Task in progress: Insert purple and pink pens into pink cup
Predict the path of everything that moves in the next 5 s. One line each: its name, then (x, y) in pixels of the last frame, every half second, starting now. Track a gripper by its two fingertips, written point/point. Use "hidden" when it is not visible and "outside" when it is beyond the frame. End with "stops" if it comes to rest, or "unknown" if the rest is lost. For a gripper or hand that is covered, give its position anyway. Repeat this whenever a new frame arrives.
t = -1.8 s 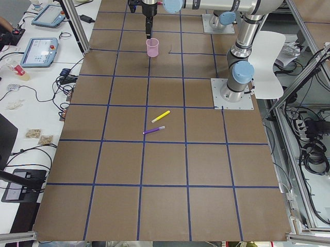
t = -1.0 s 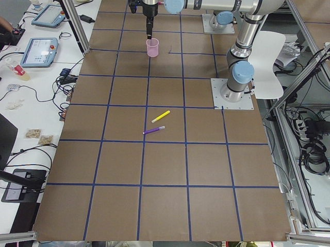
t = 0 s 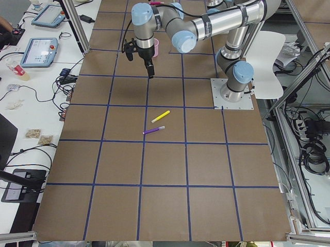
purple pen: (154, 130) (154, 130) (154, 130) (154, 130) (154, 130) (153, 128) (152, 118) (150, 95) (149, 72) (152, 60) (155, 49)
pink pen: (157, 3) (157, 3) (157, 3) (157, 3) (157, 3) (156, 1) (155, 0) hidden hidden hidden (152, 29)
left gripper: (151, 79)/(150, 74) (147, 104)/(146, 99) (145, 123)/(143, 118) (145, 128)/(144, 124) (146, 132)/(145, 130) (145, 132)/(145, 129) (144, 121)/(143, 119) (142, 98)/(142, 95) (140, 74)/(140, 72) (143, 62)/(143, 59) (146, 51)/(146, 48)
right gripper: outside outside (152, 4)/(152, 1) (152, 4)/(152, 2) (152, 4)/(152, 2) outside outside outside outside outside (150, 25)/(150, 23)

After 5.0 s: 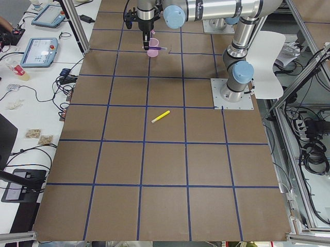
purple pen: (155, 48) (155, 48) (153, 43) (151, 37) (150, 34) (149, 33) (148, 32) (148, 35) (148, 37) (149, 41) (151, 45)
pink pen: (152, 29) (151, 35) (151, 40) (152, 45) (152, 48) stops
left gripper: (146, 50)/(146, 47) (147, 49)/(147, 47) (146, 44)/(146, 42) (144, 38)/(145, 36) (143, 34)/(144, 31) (143, 32)/(144, 30) (143, 31)/(143, 29) (143, 33)/(144, 30) (143, 35)/(144, 32) (145, 35)/(144, 30) (147, 35)/(145, 27)

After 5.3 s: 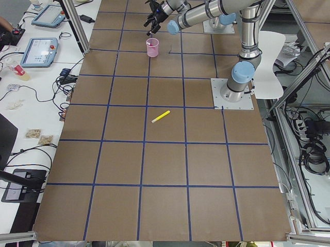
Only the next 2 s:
left gripper: (148, 35)/(145, 26) (149, 35)/(147, 29) (150, 36)/(149, 33) (153, 39)/(152, 36) (155, 41)/(154, 38)

